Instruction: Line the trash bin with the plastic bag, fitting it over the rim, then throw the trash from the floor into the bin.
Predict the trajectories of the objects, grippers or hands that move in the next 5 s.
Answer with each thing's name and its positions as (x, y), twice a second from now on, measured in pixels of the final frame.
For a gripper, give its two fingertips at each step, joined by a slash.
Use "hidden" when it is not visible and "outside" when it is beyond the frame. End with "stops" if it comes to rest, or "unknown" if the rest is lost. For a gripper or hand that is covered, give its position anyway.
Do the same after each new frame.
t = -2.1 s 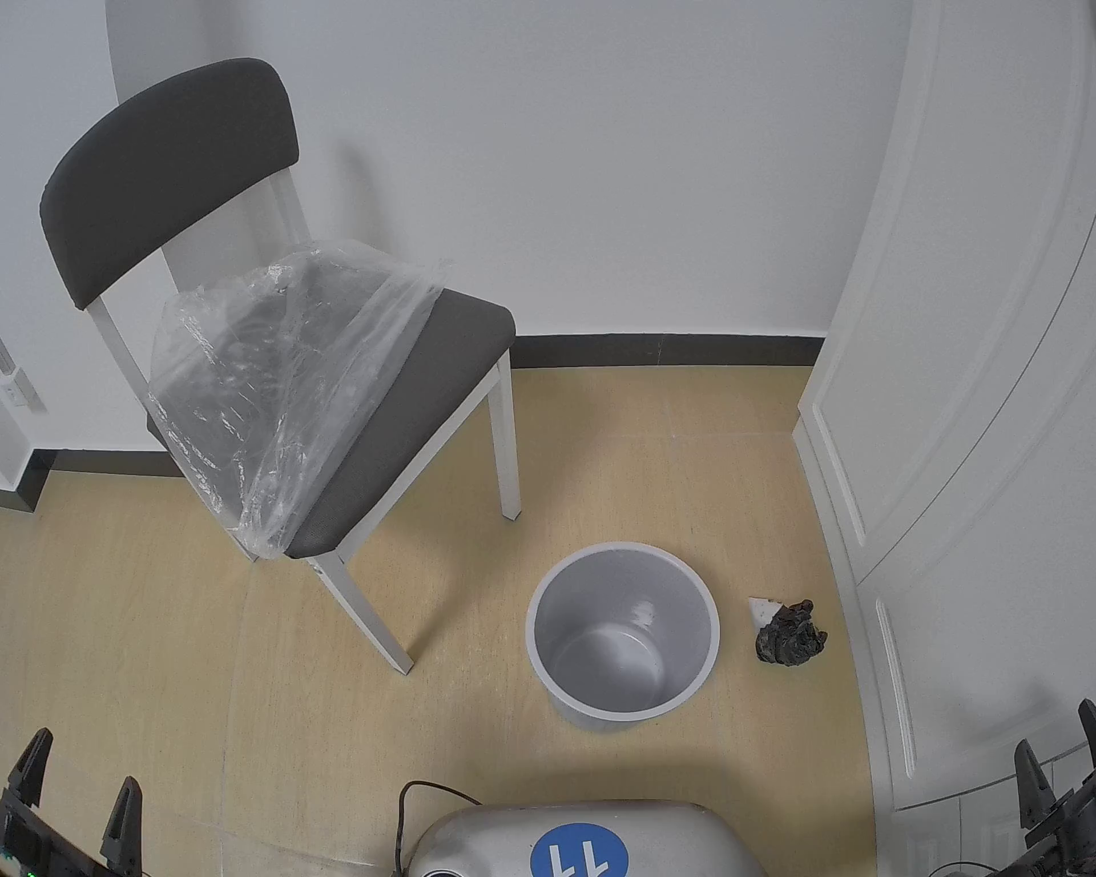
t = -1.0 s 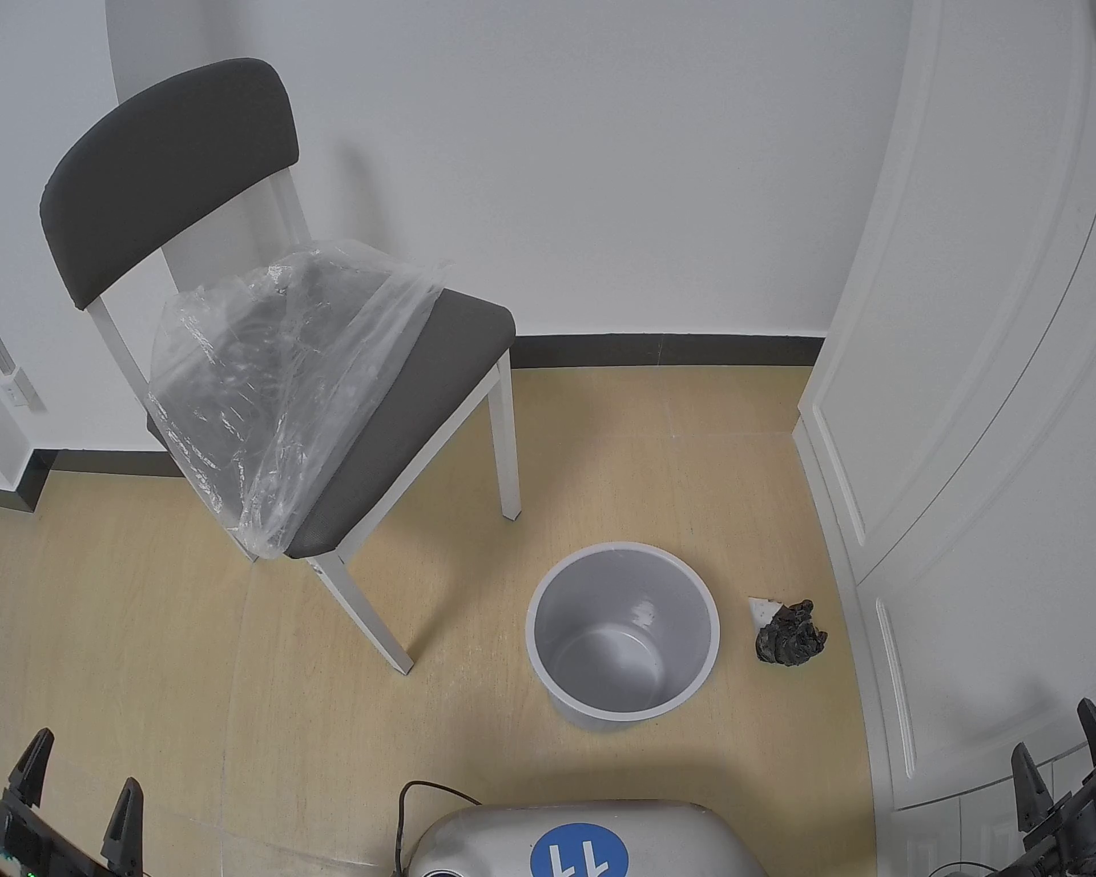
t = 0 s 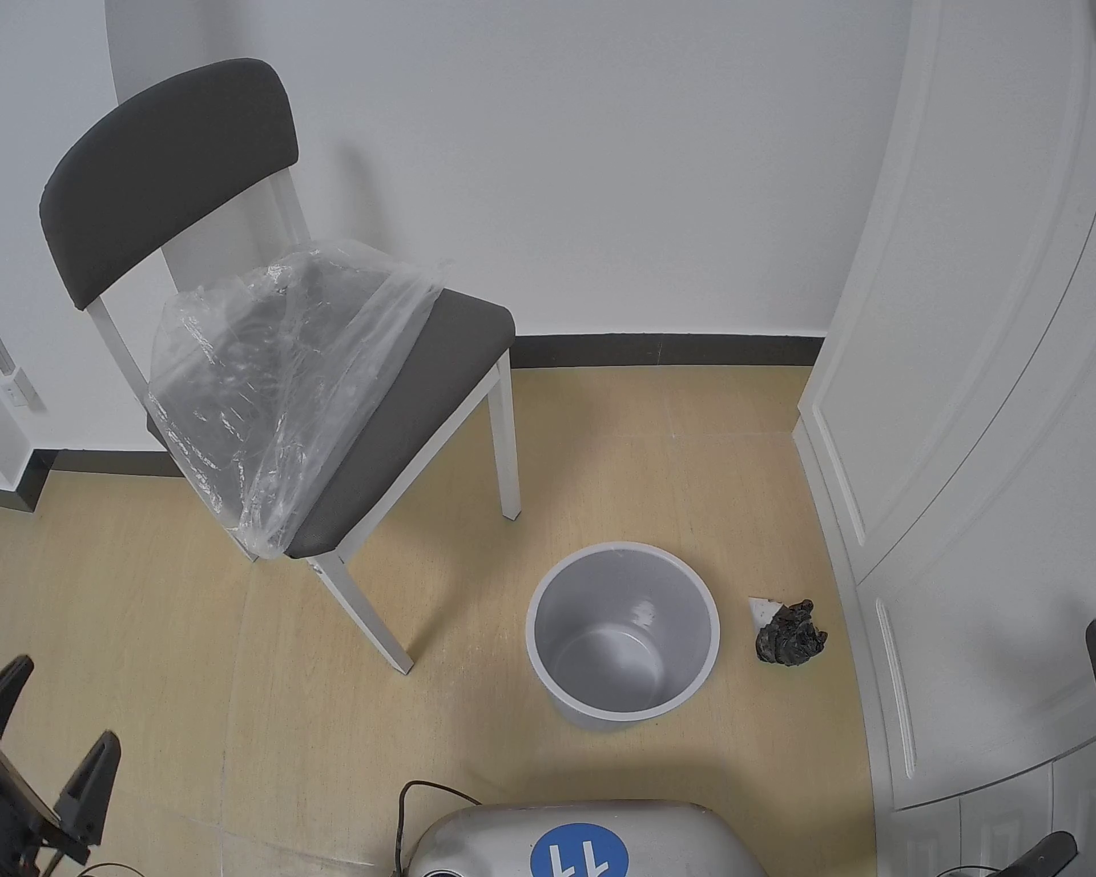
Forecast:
clear plastic bag: (283, 377) (283, 377) (283, 377) (283, 377) (282, 376) (280, 370) (278, 362) (274, 356) (273, 353) (280, 353) (288, 353)
robot's left gripper: (32, 661)/(112, 734) (93, 518)/(178, 562) (170, 458)/(263, 511) (194, 484)/(280, 539) (193, 491)/(276, 543) (175, 470)/(253, 520) (178, 482)/(254, 534) (213, 505)/(218, 508) (203, 469)/(207, 472) (219, 460)/(224, 463) (255, 434)/(260, 435)
robot's right gripper: (1091, 624)/outside (1063, 455)/outside (1014, 441)/(1067, 460) (1011, 451)/(1064, 466) (1011, 453)/(1064, 468) (1012, 453)/(1065, 467) (1014, 450)/(1067, 465) (1015, 449)/(1068, 464) (1023, 441)/(1074, 457) (1030, 442)/(1082, 455) (998, 428)/(1056, 436)

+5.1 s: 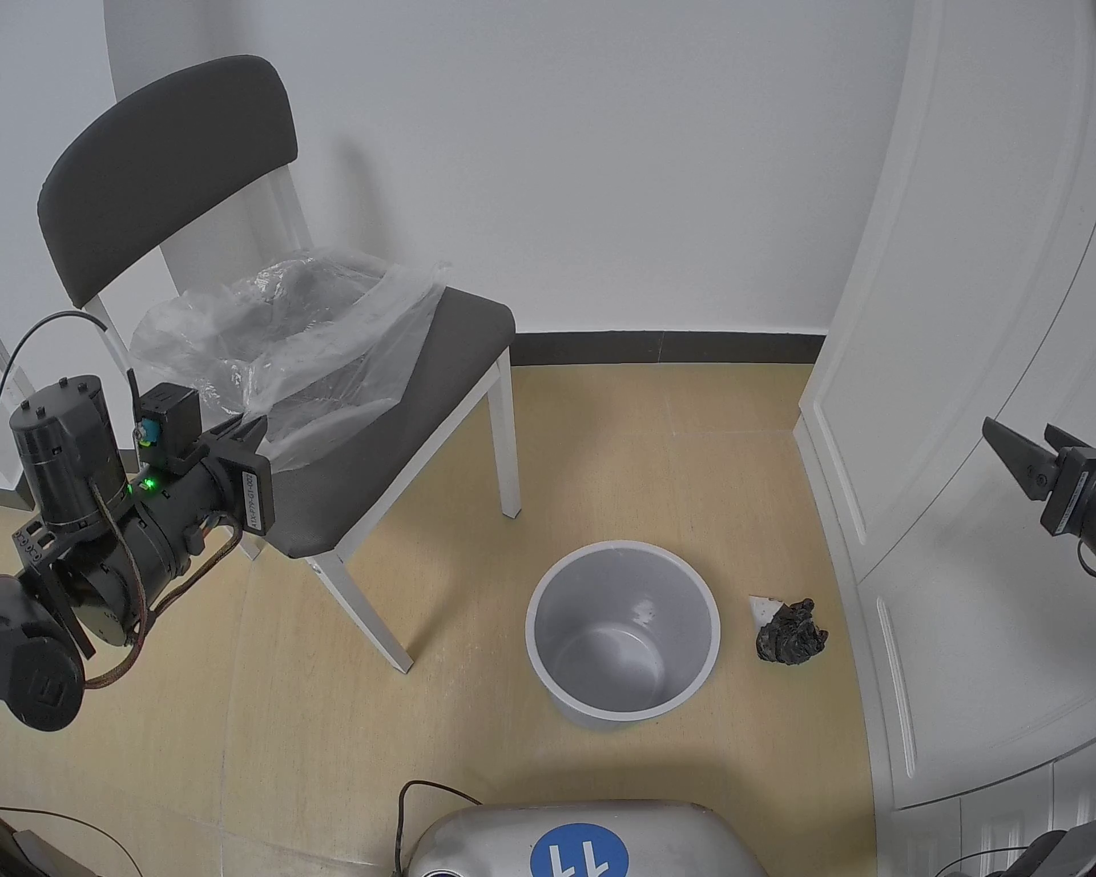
clear plastic bag: (289, 353) (296, 352) (311, 355) (337, 363) (384, 402) (417, 460) (436, 500) (436, 535) (398, 557) (349, 561) (341, 541)
robot's left gripper: (258, 422)/(263, 424) (276, 403)/(282, 404) (312, 359)/(318, 360) (348, 354)/(356, 356) (387, 372)/(395, 376) (377, 432)/(384, 441) (362, 437)/(368, 447) (294, 380)/(298, 389) (183, 300)/(181, 308) (113, 209)/(105, 213) (55, 176)/(44, 180)
robot's right gripper: (986, 426)/(1045, 432) (909, 431)/(979, 435) (827, 472)/(912, 468) (807, 491)/(897, 482) (795, 480)/(885, 478) (805, 459)/(891, 467) (748, 542)/(841, 529) (748, 569)/(839, 553) (751, 560)/(831, 555) (744, 616)/(811, 609) (735, 622)/(803, 613)

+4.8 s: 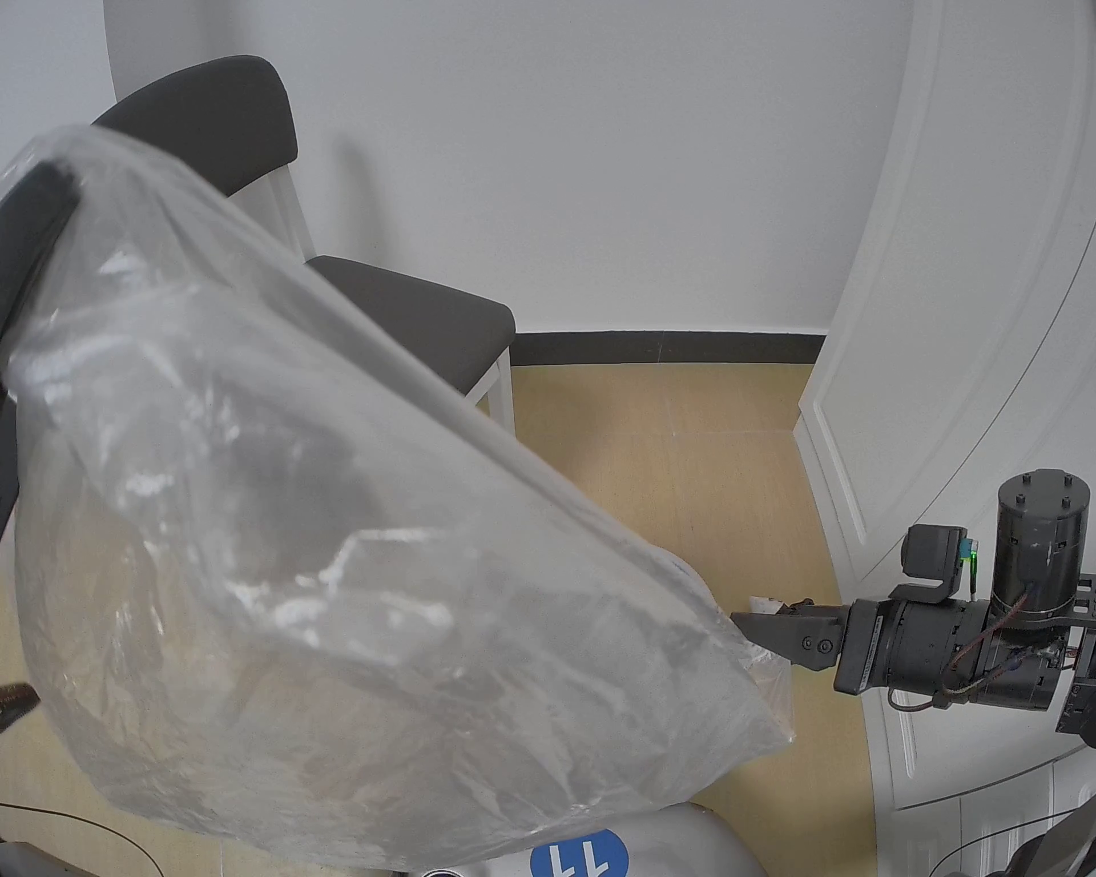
clear plastic bag: (337, 548) (346, 531) (357, 499) (350, 495) (336, 506) (325, 553) (365, 589) (499, 605) (618, 623) (612, 614) (606, 605)
robot's left gripper: (72, 183)/(61, 186) (75, 190)/(64, 194) (106, 188)/(99, 191) (58, 230)/(47, 236) (29, 251)/(16, 260) outside (22, 333)/(6, 350) (316, 482)/(320, 495) (354, 552)/(360, 557) (341, 554)/(346, 558) (319, 546)/(324, 549)
robot's right gripper: (736, 621)/(804, 613) (771, 617)/(833, 601) (806, 644)/(864, 606) (814, 595)/(872, 571) (769, 577)/(836, 563) (737, 608)/(809, 588) (780, 599)/(785, 598) (811, 540)/(815, 540) (824, 501)/(828, 502) (839, 499)/(844, 500) (870, 521)/(875, 520)

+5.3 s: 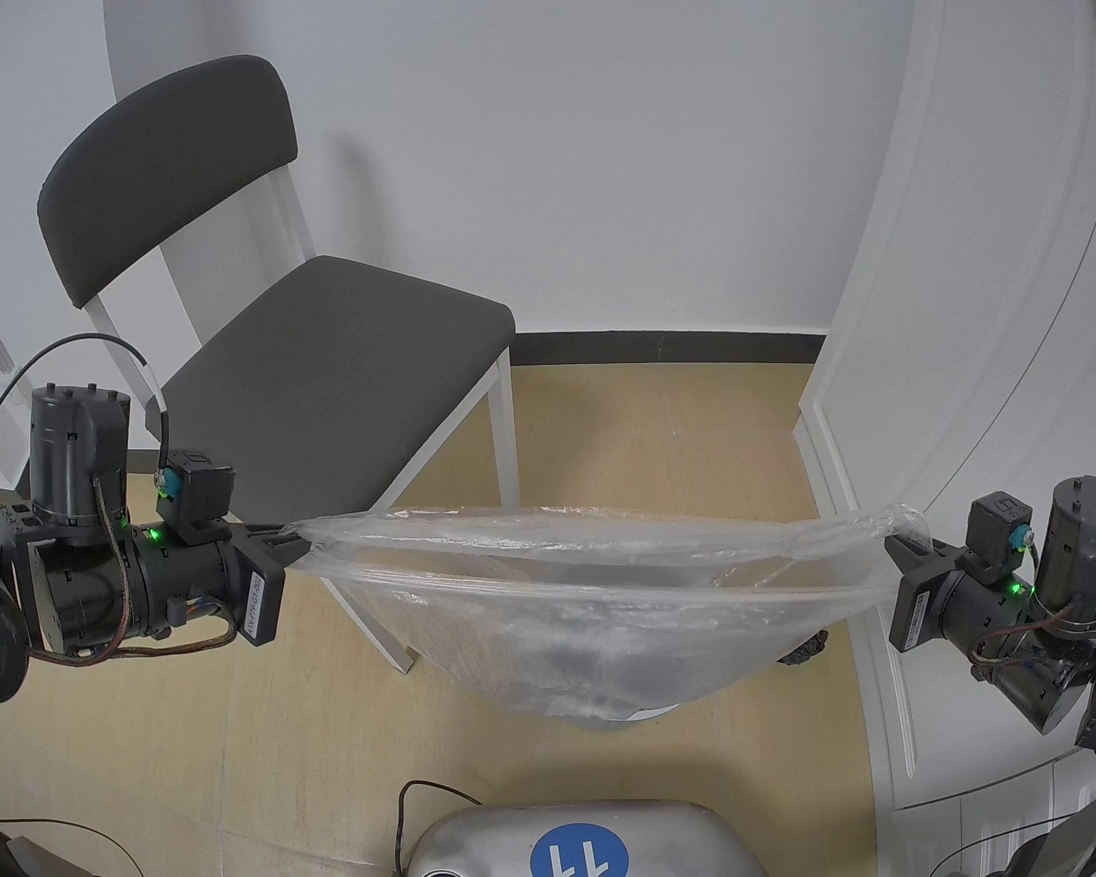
clear plastic bag: (603, 600) (611, 607) (620, 614) (631, 621) (654, 628) (658, 637) (650, 648) (625, 648) (592, 631) (572, 613) (579, 616)
robot's left gripper: (301, 537)/(306, 541) (312, 513)/(317, 517) (392, 511)/(398, 516) (502, 485)/(509, 490) (606, 517)/(613, 520) (637, 527)/(644, 529) (617, 546)/(623, 546) (574, 547)/(579, 548) (525, 515)/(530, 516) (511, 480)/(515, 480) (530, 490)/(535, 490)
robot's right gripper: (892, 536)/(896, 535) (896, 519)/(901, 517) (855, 492)/(860, 491) (777, 503)/(782, 503) (752, 499)/(757, 498) (728, 520)/(733, 520) (700, 546)/(705, 546) (663, 565)/(667, 566) (638, 579)/(642, 580) (650, 570)/(653, 571) (689, 561)/(693, 562)

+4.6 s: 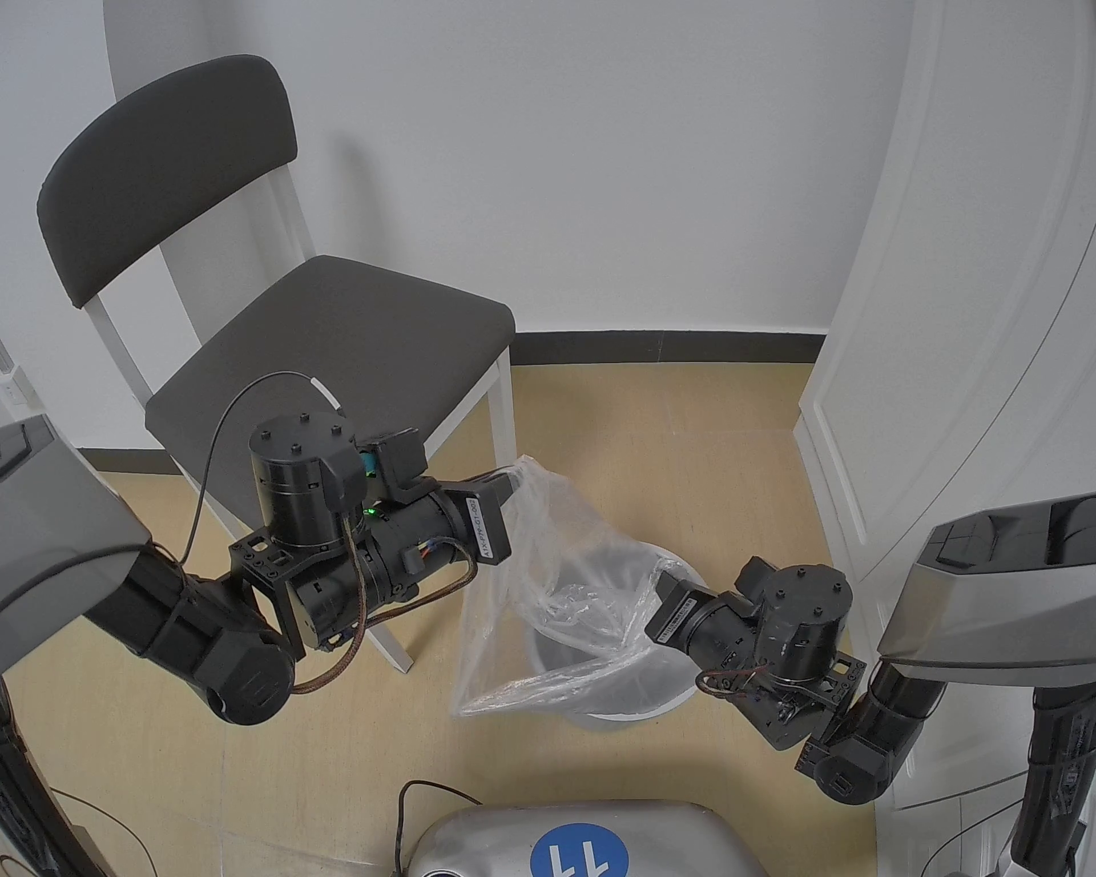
clear plastic bag: (569, 610) (581, 618) (594, 626) (606, 634) (623, 642) (639, 649) (641, 656) (632, 641) (640, 622) (651, 609) (678, 621)
robot's left gripper: (513, 478)/(518, 478) (539, 500)/(544, 500) (570, 540)/(575, 540) (570, 571)/(574, 570) (618, 575)/(622, 575) (683, 585)/(687, 584) (681, 606)/(685, 606) (623, 555)/(627, 554) (562, 472)/(567, 470) (530, 472)/(534, 471) (594, 491)/(598, 490)
robot's right gripper: (653, 571)/(657, 572) (699, 561)/(703, 562) (711, 558)/(714, 559) (708, 562)/(712, 563) (711, 552)/(714, 552) (695, 564)/(699, 564) (691, 565)/(695, 565) (722, 544)/(725, 544) (786, 528)/(790, 528) (828, 552)/(833, 552) (859, 596)/(863, 594)

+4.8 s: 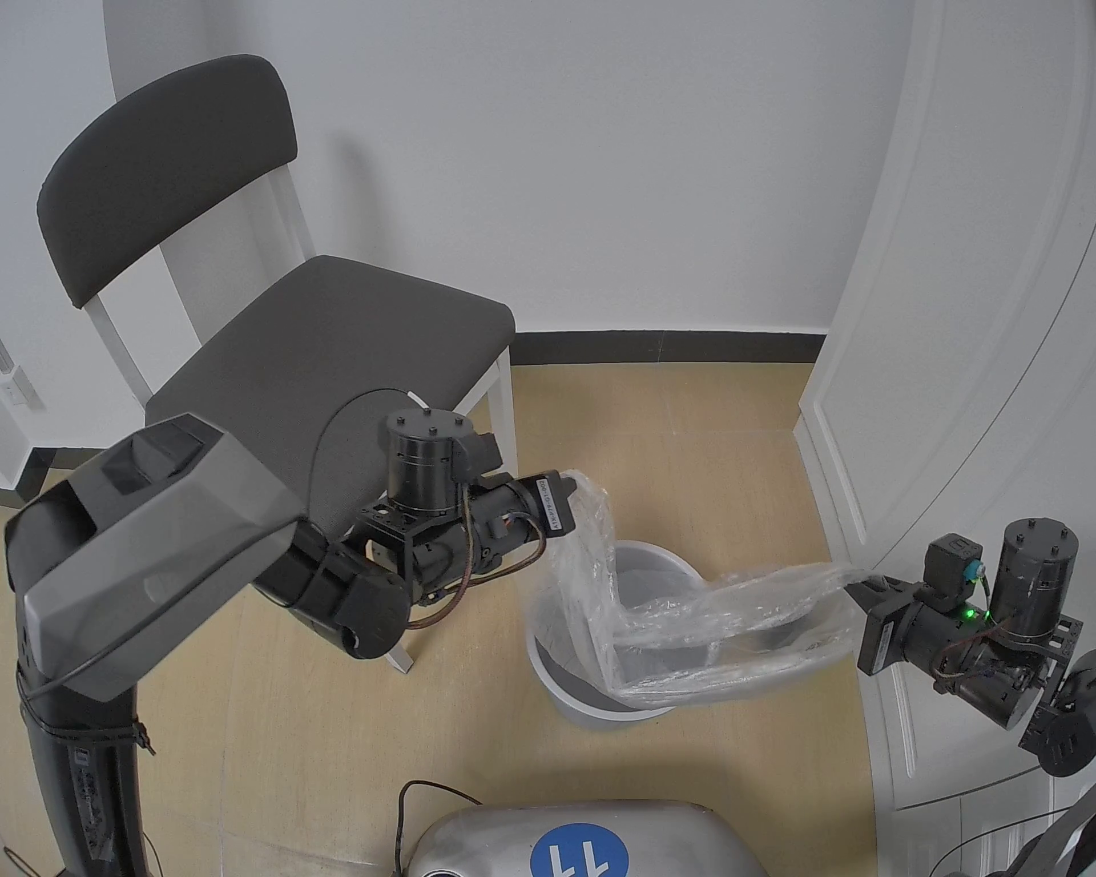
clear plastic bag: (670, 620) (690, 623) (717, 628) (705, 627) (680, 626) (651, 627) (581, 618) (590, 618) (605, 633) (601, 637) (610, 644)
robot's left gripper: (567, 487)/(571, 486) (615, 517)/(619, 516) (645, 530)/(649, 530) (621, 544)/(625, 543) (560, 533)/(564, 532) (518, 521)/(522, 520) (497, 485)/(502, 484) (528, 487)/(533, 486) (579, 513)/(584, 512) (600, 532)/(605, 531) (642, 537)/(646, 536)
robot's right gripper: (847, 578)/(851, 576) (866, 583)/(870, 581) (876, 584)/(880, 581) (865, 598)/(868, 596) (829, 571)/(833, 569) (735, 528)/(740, 527) (643, 533)/(647, 533) (663, 536)/(667, 536) (658, 578)/(662, 578) (596, 588)/(600, 587) (658, 611)/(662, 611)

